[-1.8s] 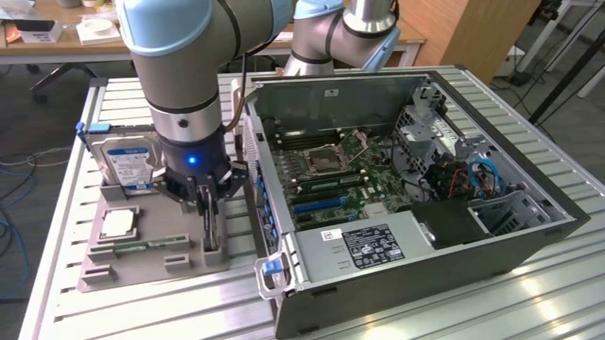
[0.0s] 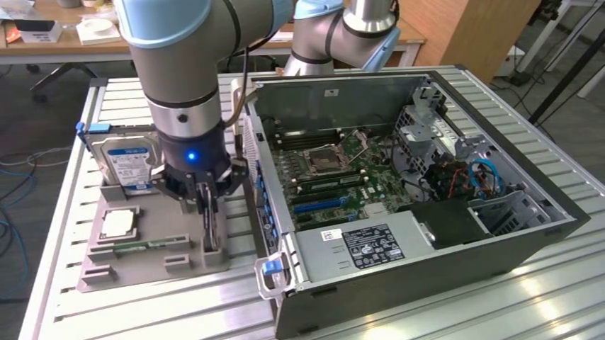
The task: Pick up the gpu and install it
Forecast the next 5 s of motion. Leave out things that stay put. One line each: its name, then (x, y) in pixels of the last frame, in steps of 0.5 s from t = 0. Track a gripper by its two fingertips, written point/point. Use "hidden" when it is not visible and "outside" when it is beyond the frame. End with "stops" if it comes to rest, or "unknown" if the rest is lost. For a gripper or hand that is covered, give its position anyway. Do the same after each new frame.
graphics card: (210, 217) (209, 215) (209, 214) (209, 212) (208, 211) (208, 210) (207, 208) stops
gripper: (215, 210)/(204, 211) (215, 208)/(204, 209) (214, 207)/(203, 208) (214, 205)/(203, 207) (214, 203)/(203, 205) (214, 202)/(203, 204) (214, 202)/(202, 203) (214, 200)/(202, 202) stops

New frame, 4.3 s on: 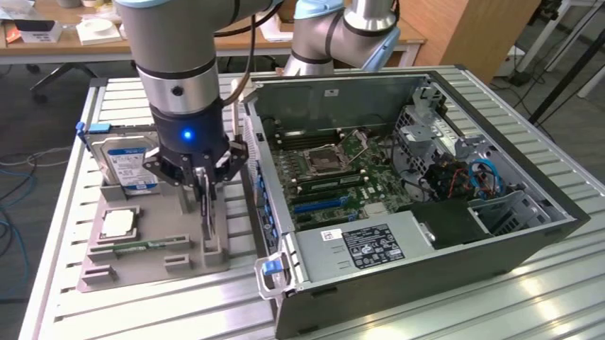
graphics card: (207, 206) (206, 205) (206, 203) (206, 200) (206, 199) (205, 198) (205, 196) (204, 194) (204, 191) (203, 188) (203, 185)
gripper: (213, 198)/(202, 199) (213, 197)/(201, 198) (213, 195)/(201, 197) (212, 193)/(201, 194) (212, 191)/(200, 193) (212, 191)/(200, 192) (212, 190)/(200, 191) (211, 187)/(199, 188) (211, 184)/(199, 185) (211, 182)/(198, 183) (210, 179)/(198, 180)

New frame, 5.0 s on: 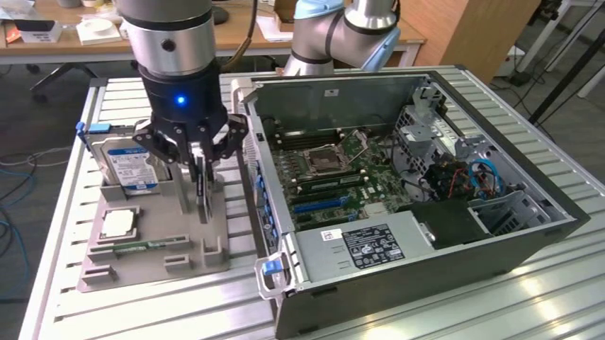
graphics card: (203, 185) (203, 183) (202, 180) (202, 178) (202, 175) (201, 173) (201, 170) (200, 167) (200, 165) (199, 162) (199, 159)
gripper: (210, 179)/(198, 180) (210, 177)/(197, 178) (209, 174)/(197, 176) (209, 172)/(196, 173) (209, 170)/(196, 171) (208, 167)/(195, 168) (208, 164)/(195, 165) (207, 161)/(194, 162) (207, 159)/(194, 160) (207, 156)/(193, 157) (206, 153)/(193, 154)

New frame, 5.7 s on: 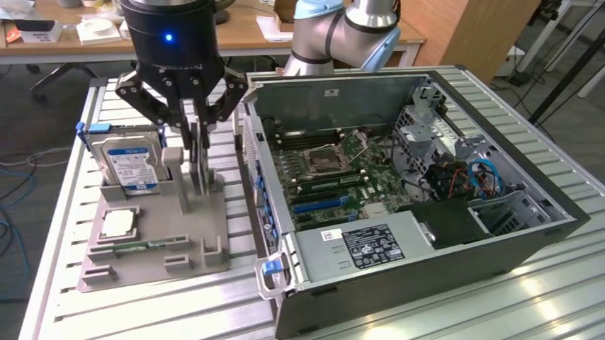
graphics card: (198, 155) (198, 153) (198, 151) (197, 147) (196, 142) (196, 139) (195, 135) (194, 132) (194, 128) (193, 124) (192, 121)
gripper: (206, 148)/(192, 149) (205, 145)/(191, 146) (205, 144)/(191, 145) (204, 141)/(190, 142) (204, 136)/(189, 137) (203, 132)/(189, 133) (202, 128)/(188, 128) (202, 124)/(187, 125) (201, 119)/(186, 120) (201, 116)/(186, 117) (200, 113)/(185, 113)

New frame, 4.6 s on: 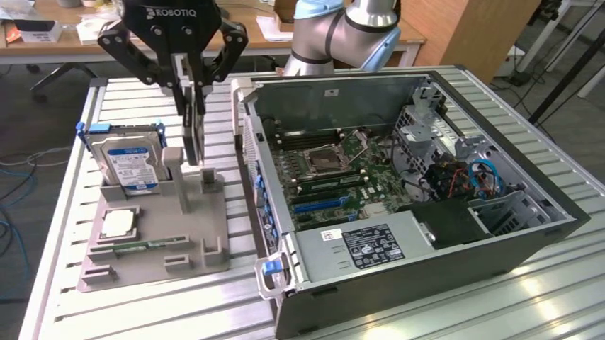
graphics card: (193, 124) (192, 121) (192, 117) (191, 113) (191, 110) (191, 107) (190, 105) (191, 105) (193, 105) stops
gripper: (201, 115)/(186, 116) (200, 112)/(185, 113) (200, 108)/(184, 109) (199, 105)/(184, 106) (199, 102)/(183, 102) (199, 99)/(183, 100) (198, 97)/(183, 98) (199, 97)/(183, 97) (202, 96)/(186, 97) stops

